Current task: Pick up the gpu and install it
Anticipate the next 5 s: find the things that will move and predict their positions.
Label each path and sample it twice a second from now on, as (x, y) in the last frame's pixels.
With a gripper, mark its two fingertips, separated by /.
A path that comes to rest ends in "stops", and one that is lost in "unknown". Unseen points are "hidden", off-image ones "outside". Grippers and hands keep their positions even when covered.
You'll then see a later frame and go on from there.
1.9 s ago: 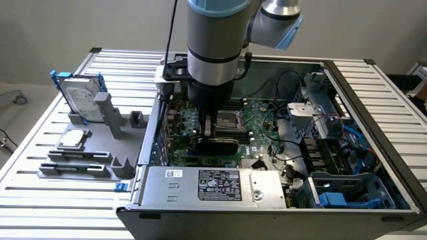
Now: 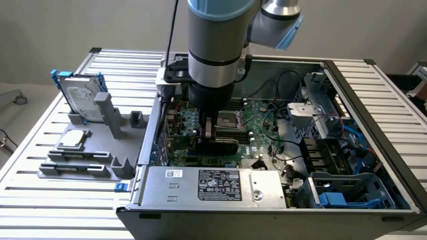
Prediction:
gripper: (206, 136)/(206, 136) (206, 136)/(206, 136) (206, 137)/(206, 137) (206, 137)/(206, 137) (206, 136)/(206, 136) (205, 134)/(205, 134) (205, 131)/(205, 131) (201, 131)/(201, 131) (196, 130)/(196, 130) (189, 129)/(189, 129) (184, 128)/(184, 128)

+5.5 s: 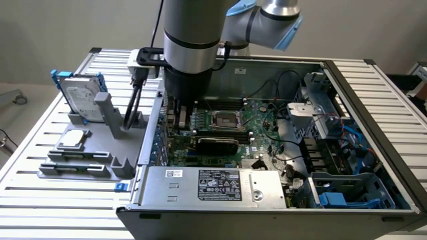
gripper: (182, 127)/(182, 128) (180, 127)/(180, 127) (177, 127)/(177, 127) (174, 128)/(174, 128) stops

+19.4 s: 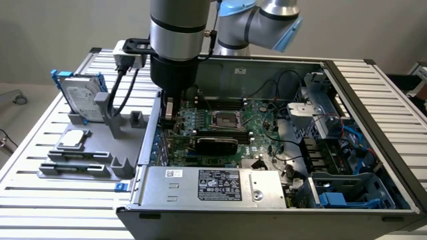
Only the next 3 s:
gripper: (169, 127)/(169, 127) (170, 125)/(170, 126) (175, 123)/(175, 123) (185, 121)/(185, 121) (192, 119)/(192, 119) (198, 119)/(198, 119) (203, 119)/(203, 119)

